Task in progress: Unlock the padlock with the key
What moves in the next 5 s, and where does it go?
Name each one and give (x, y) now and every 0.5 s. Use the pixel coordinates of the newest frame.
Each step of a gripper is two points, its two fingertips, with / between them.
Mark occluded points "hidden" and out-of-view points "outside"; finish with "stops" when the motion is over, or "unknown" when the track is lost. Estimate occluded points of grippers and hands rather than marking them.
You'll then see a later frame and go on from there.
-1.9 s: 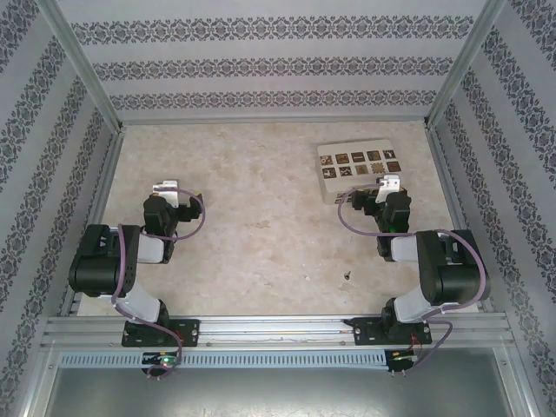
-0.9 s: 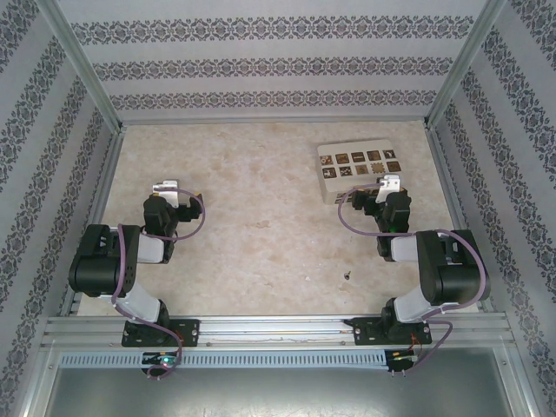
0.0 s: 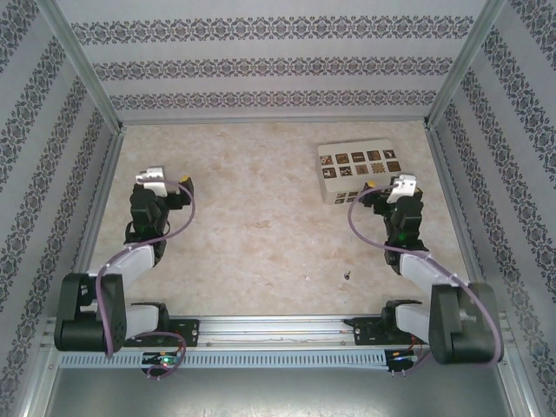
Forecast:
beige box with picture squares: (360, 171) (360, 171) (360, 171) (359, 171) (358, 171) (344, 175) (318, 186) (295, 192) (288, 189) stops
small blue padlock: hidden (363, 198) (363, 198) (362, 198) (361, 198) (342, 202) (314, 214) (288, 217) (277, 214) stops
robot's left gripper: (153, 179)/(184, 178) (182, 174)/(208, 167) (268, 180)/(291, 177) (306, 182)/(328, 178) (319, 180)/(340, 176) (306, 181)/(326, 175) (279, 188)/(301, 181) (257, 188)/(278, 179) (247, 184)/(268, 174) (228, 177)/(249, 169) (216, 186)/(240, 181)
robot's right gripper: (373, 182)/(405, 186) (395, 170)/(421, 184) (396, 163)/(416, 180) (390, 161)/(407, 178) (381, 161)/(397, 177) (365, 173)/(382, 186) (336, 190)/(355, 201) (310, 205)/(330, 213) (300, 203)/(322, 211) (325, 205)/(352, 211) (333, 236)/(356, 233)

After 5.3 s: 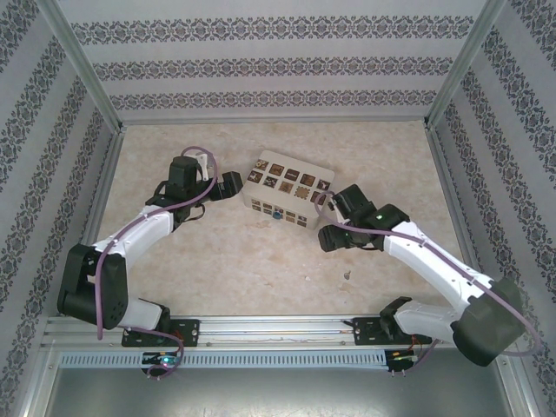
robot's left gripper: (214, 184)/(238, 180) (214, 187)/(238, 182) (217, 189)/(240, 184) (217, 189)/(241, 185) (217, 190)/(241, 185) (217, 189)/(241, 184) (217, 188)/(241, 183) (219, 182)/(241, 172) (243, 170)/(253, 154) (269, 157)/(272, 157) (276, 162)/(285, 184)
robot's right gripper: (326, 240)/(348, 235) (336, 268)/(354, 268) (341, 271)/(354, 271) (341, 275)/(352, 274) (339, 275)/(347, 274) (343, 276)/(345, 275) (340, 264)/(341, 264) (327, 224)/(328, 224) (311, 188)/(312, 188) (311, 161)/(311, 161) (312, 157)/(313, 157)

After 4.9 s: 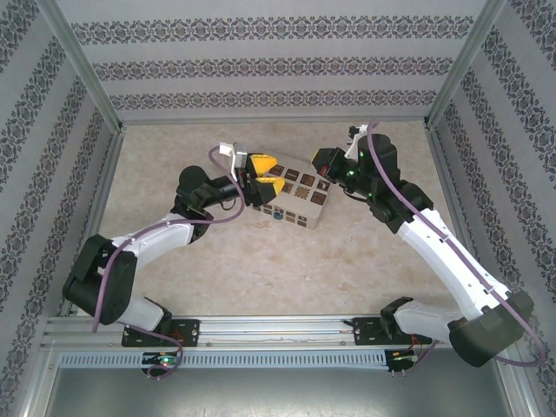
small metal key: hidden (296, 167) (291, 169) (286, 172) (283, 177) (272, 196) (268, 208) (268, 209) (269, 210) (273, 203) (291, 171)
robot's left gripper: (276, 162)/(283, 180) (282, 169)/(289, 192) (286, 171)/(291, 187) (288, 173)/(290, 178) (286, 180)/(286, 180) (268, 197)/(268, 197) (258, 209)/(258, 209) (258, 209)/(258, 209) (259, 211)/(259, 211) (257, 194)/(259, 216) (233, 147)/(253, 170)
robot's right gripper: (314, 156)/(314, 157) (300, 161)/(301, 161) (290, 164)/(291, 164) (288, 164)/(289, 164) (293, 161)/(299, 164) (306, 187)/(318, 177) (276, 215)/(281, 197) (265, 213)/(267, 202) (265, 210)/(265, 209) (271, 201)/(271, 200) (292, 167)/(292, 167)

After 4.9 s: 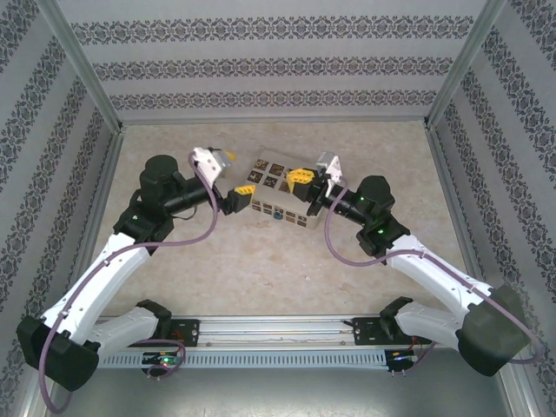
small metal key: (288, 179) (307, 138) (295, 136) (287, 136) (284, 133) (284, 140) (283, 149) (282, 154) (283, 154) (284, 157) (285, 160)
robot's left gripper: (236, 159)/(254, 187) (246, 117)/(252, 119) (271, 123)/(273, 122) (279, 129)/(281, 128) (280, 128)/(281, 127) (280, 134)/(280, 134) (279, 142)/(279, 142) (280, 147)/(280, 147) stops
robot's right gripper: (287, 177)/(288, 176) (309, 144)/(309, 144) (297, 143)/(298, 143) (288, 141)/(288, 141) (286, 138)/(286, 138) (295, 147)/(299, 145) (300, 155)/(304, 150) (288, 154)/(289, 152) (284, 155)/(285, 154) stops

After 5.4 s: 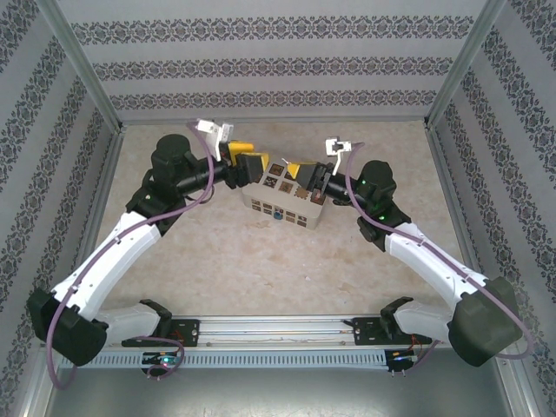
small metal key: (286, 162) (289, 173) (293, 185) (295, 195) (293, 196) stops
robot's left gripper: (253, 147)/(267, 156) (231, 179)/(253, 187) (238, 202)/(258, 207) (247, 206)/(265, 209) (249, 208)/(265, 211) (251, 217)/(266, 219) (257, 213)/(271, 215) (263, 213)/(273, 214) (265, 213)/(274, 213) (269, 214)/(278, 215) (271, 213)/(279, 214)
robot's right gripper: (290, 166)/(290, 166) (299, 188)/(299, 188) (303, 198)/(303, 198) (300, 197)/(300, 198) (294, 198)/(294, 198) stops

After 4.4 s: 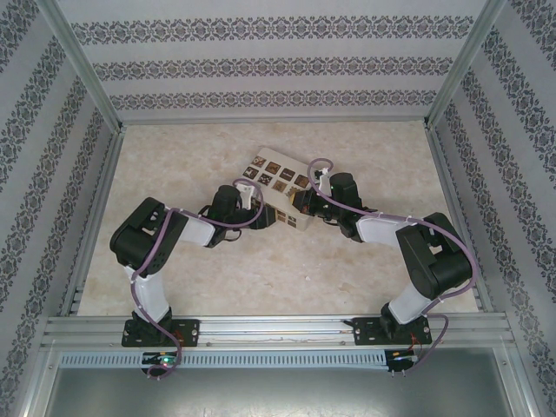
beige box with picture squares: (281, 188) (283, 187) (286, 187) (287, 187) (288, 187) (288, 187) (289, 186) (291, 185) stops
small metal key: (288, 197) (288, 197) (288, 197) (290, 197) (291, 205) (293, 215) (289, 228) (287, 230) (290, 224) (293, 220) (296, 217)
robot's left gripper: (268, 214)/(277, 214) (271, 214)/(278, 214) (273, 212)/(279, 212) (273, 212)/(278, 212) (273, 212)/(277, 212) (273, 212)/(277, 211) (277, 210)/(281, 209) (279, 209)/(283, 207) stops
robot's right gripper: (291, 199)/(291, 199) (291, 199)/(291, 199) (291, 199)/(292, 199) (292, 199)/(292, 199) (300, 191)/(300, 191) (302, 211)/(302, 211) (294, 236)/(294, 235) (290, 234)/(290, 234) (291, 229)/(292, 228) (296, 223)/(296, 223) (302, 219)/(302, 218)

